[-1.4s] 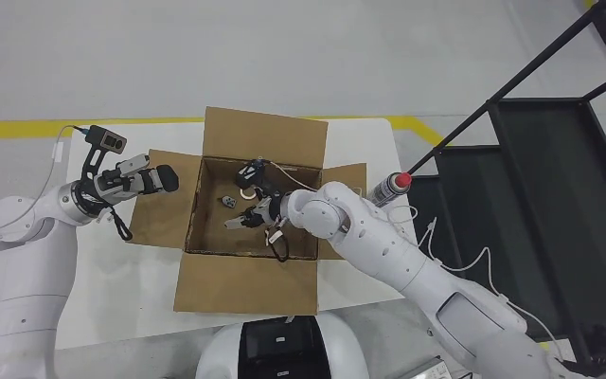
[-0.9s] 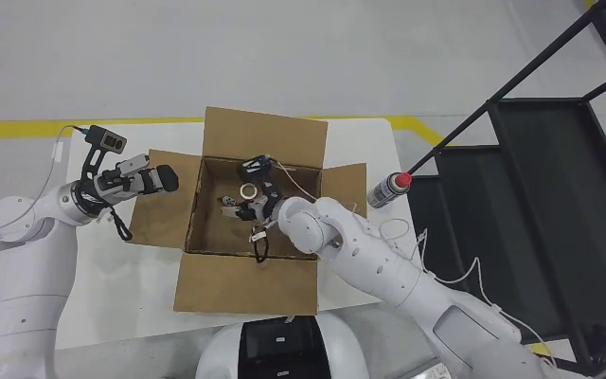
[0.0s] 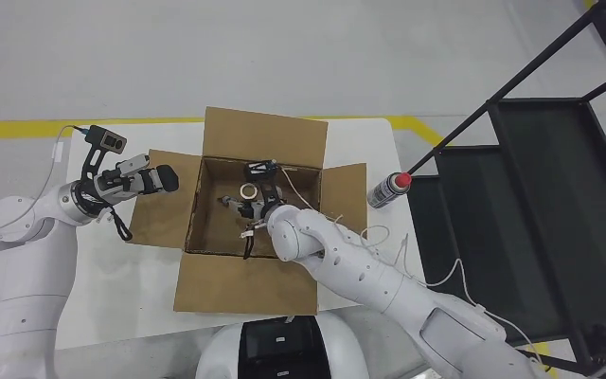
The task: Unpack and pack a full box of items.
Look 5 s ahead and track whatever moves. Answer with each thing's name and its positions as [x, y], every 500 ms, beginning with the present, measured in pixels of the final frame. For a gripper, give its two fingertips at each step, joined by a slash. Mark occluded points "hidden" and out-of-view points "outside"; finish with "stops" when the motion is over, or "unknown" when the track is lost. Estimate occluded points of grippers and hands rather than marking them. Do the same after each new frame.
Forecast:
robot's right gripper: [227, 204]/[276, 194] [226, 201]/[277, 194] [245, 193]/[272, 191] [243, 193]/[270, 192] [241, 191]/[266, 190] [255, 193]/[256, 193] [247, 189]/[248, 189] [248, 184]/[249, 184] [256, 191]/[256, 191] [251, 197]/[252, 197] [251, 197]/[252, 197]

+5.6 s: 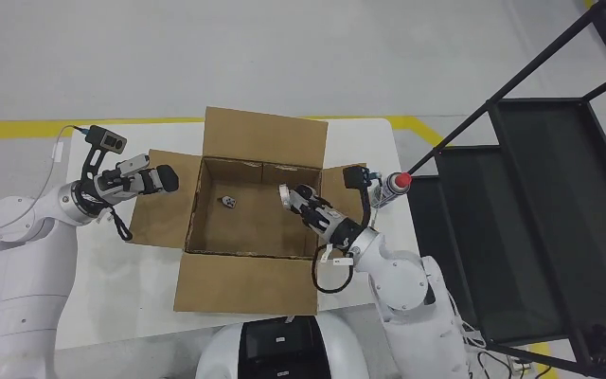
white tape roll: [286, 196] [361, 206] [374, 219] [388, 233] [384, 234] [384, 241] [387, 242] [388, 244] hidden [388, 244] [388, 244]
robot's right gripper: [287, 193]/[288, 193] [359, 201]/[359, 201] [396, 221]/[396, 222] [389, 231]/[389, 231] [389, 232]/[390, 232] [386, 229]/[386, 229] [385, 224]/[412, 235] [396, 211]/[427, 213] [296, 208]/[337, 180] [232, 212]/[279, 181] [226, 214]/[272, 187]

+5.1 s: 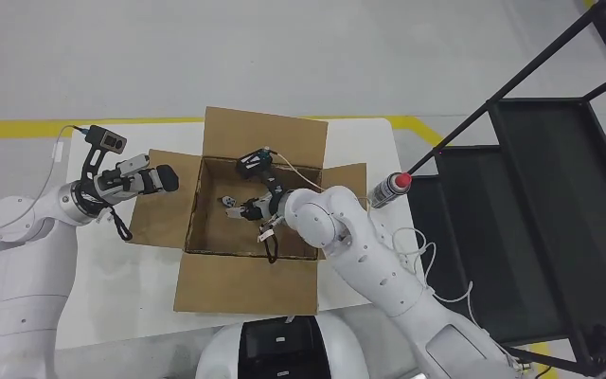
robot's right gripper: [226, 214]/[272, 187] [226, 214]/[272, 187] [226, 214]/[272, 187] [226, 214]/[272, 187] [223, 221]/[265, 186] [230, 235]/[245, 186] [227, 235]/[244, 189] [223, 237]/[237, 191] [220, 233]/[235, 188] [218, 234]/[234, 189] [221, 223]/[229, 202]

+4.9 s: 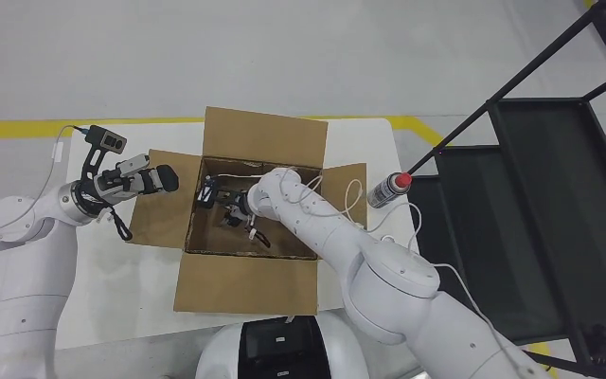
robot's right gripper: [219, 228]/[231, 198] [227, 201]/[227, 201] [224, 197]/[224, 196] [230, 201]/[231, 200] [260, 214]/[260, 213] [262, 215]/[262, 215] [253, 222]/[266, 202] [246, 246]/[269, 200] [245, 241]/[267, 200] [247, 223]/[256, 208] [250, 209]/[252, 206]

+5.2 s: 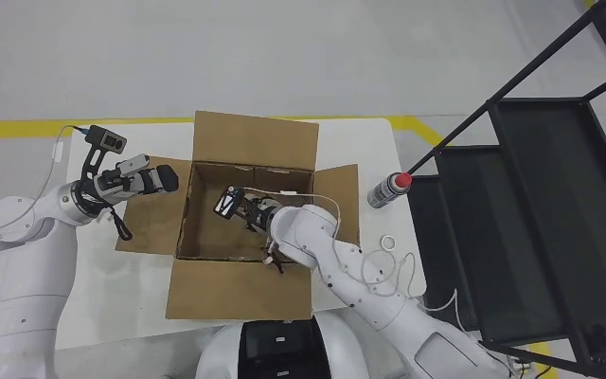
small gray plug: hidden hidden hidden [357, 208] [366, 228] [372, 252] [366, 257] [366, 257] [366, 257] [366, 257] [359, 247]
robot's right gripper: [245, 209]/[247, 205] [242, 211]/[244, 207] [242, 211]/[244, 207] [294, 209]/[297, 205] [388, 231]/[391, 228] [362, 252]/[364, 250] [357, 260]/[363, 255] [351, 265]/[384, 241] [352, 271]/[387, 244] [350, 273]/[382, 250] [361, 263]/[369, 257]

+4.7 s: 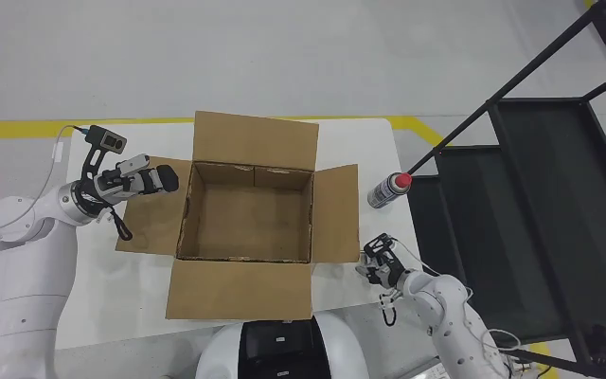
small gray plug: [366, 257] [355, 240] [343, 223] [333, 209] hidden hidden [297, 207] stops
robot's right gripper: [354, 270]/[377, 255] [368, 255]/[369, 255] [384, 232]/[386, 231] [308, 210]/[310, 208] [262, 221]/[263, 219] [265, 234]/[296, 184] [365, 255]/[408, 211] [380, 245]/[408, 233] [386, 246]/[405, 241] [384, 244]/[401, 241] [385, 242]/[394, 240]

